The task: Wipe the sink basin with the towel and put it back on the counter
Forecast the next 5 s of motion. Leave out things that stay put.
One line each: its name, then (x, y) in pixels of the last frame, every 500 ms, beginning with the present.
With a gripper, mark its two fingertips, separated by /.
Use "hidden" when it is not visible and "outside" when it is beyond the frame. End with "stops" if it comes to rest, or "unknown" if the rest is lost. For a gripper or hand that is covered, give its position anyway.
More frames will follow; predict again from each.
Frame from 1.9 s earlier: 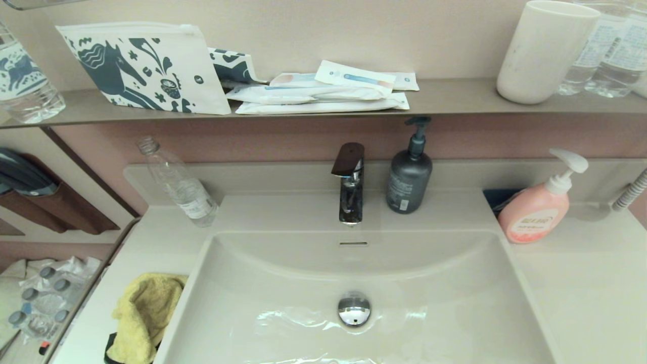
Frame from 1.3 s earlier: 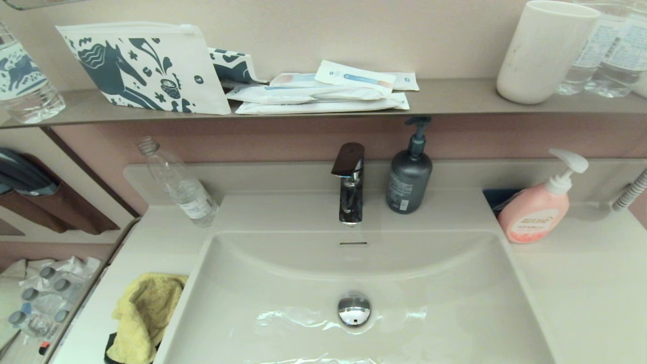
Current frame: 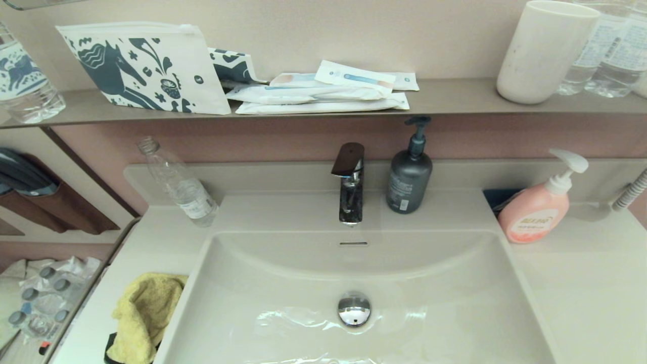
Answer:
robot's right gripper: outside outside outside outside (630, 269)/(631, 268) (497, 230)/(498, 229) (397, 208)/(398, 208) (355, 204)/(356, 204) (338, 183)/(339, 182) (330, 157)/(331, 157) (326, 145)/(327, 145)

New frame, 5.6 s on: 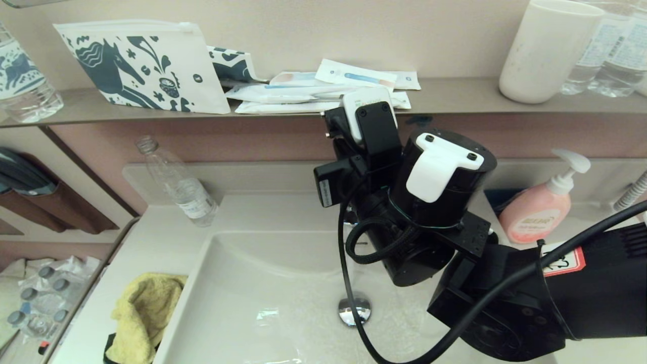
robot's right gripper: (330, 135)/(331, 135) (338, 127)/(339, 127) (343, 129)/(344, 129) (344, 152)/(345, 152) (354, 153)/(355, 152) (422, 196)/(423, 195) (529, 195)/(530, 195) outside outside outside outside

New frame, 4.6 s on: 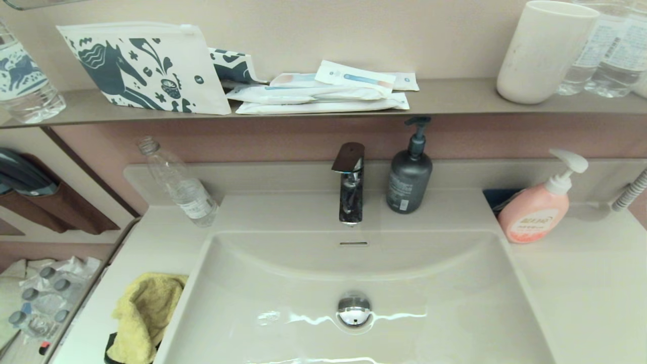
robot's left gripper: outside outside outside outside outside outside outside (96, 330)/(97, 330) (125, 317)/(126, 318) (94, 308)/(135, 311) (84, 309)/(143, 315)

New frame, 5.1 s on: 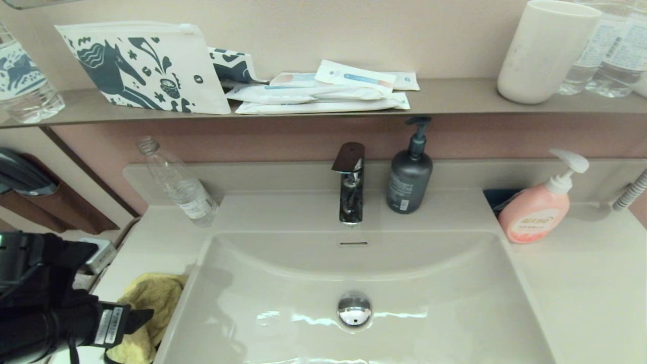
yellow towel: (146, 320) (145, 319) (143, 316) (138, 313) (123, 323) (125, 330) (137, 335) (172, 331) (231, 335) (301, 342) (351, 339)
robot's left gripper: (87, 307)/(147, 313) (91, 293)/(150, 303) (110, 295)/(140, 301) (114, 288)/(117, 289) (83, 311)/(87, 311) (92, 313)/(96, 313) (118, 322)/(122, 322) (173, 308)/(177, 308) (246, 307)/(250, 307) (300, 327)/(303, 326) (340, 327)/(344, 325)

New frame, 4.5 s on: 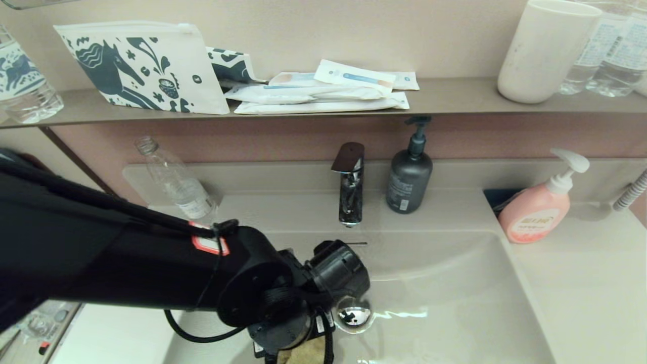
yellow towel: (298, 342) (348, 339) (399, 344) hidden hidden (418, 346) (407, 346) (380, 345) (342, 345) (320, 341) (315, 330)
robot's left gripper: (296, 325)/(300, 324) (336, 327)/(340, 326) (402, 329)/(406, 328) (435, 346)/(439, 344) outside outside outside outside outside outside (278, 337)/(280, 338)

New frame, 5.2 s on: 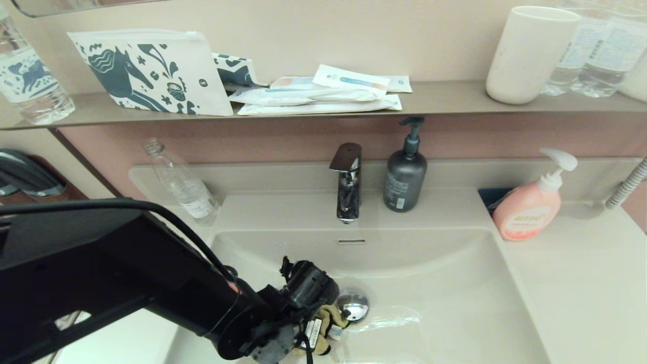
yellow towel: (313, 325) (301, 317) (288, 309) (278, 304) (281, 301) (296, 294) (304, 291) (299, 300) (276, 308) (288, 301) (301, 295)
robot's left gripper: (274, 325)/(276, 326) (262, 318)/(265, 319) (252, 316)/(255, 317) (224, 318)/(227, 319) (249, 317)/(251, 318) (266, 300)/(268, 301) (289, 287)/(291, 288) (268, 312)/(270, 313) (239, 304)/(242, 305) (286, 293)/(289, 294) (304, 278)/(306, 279)

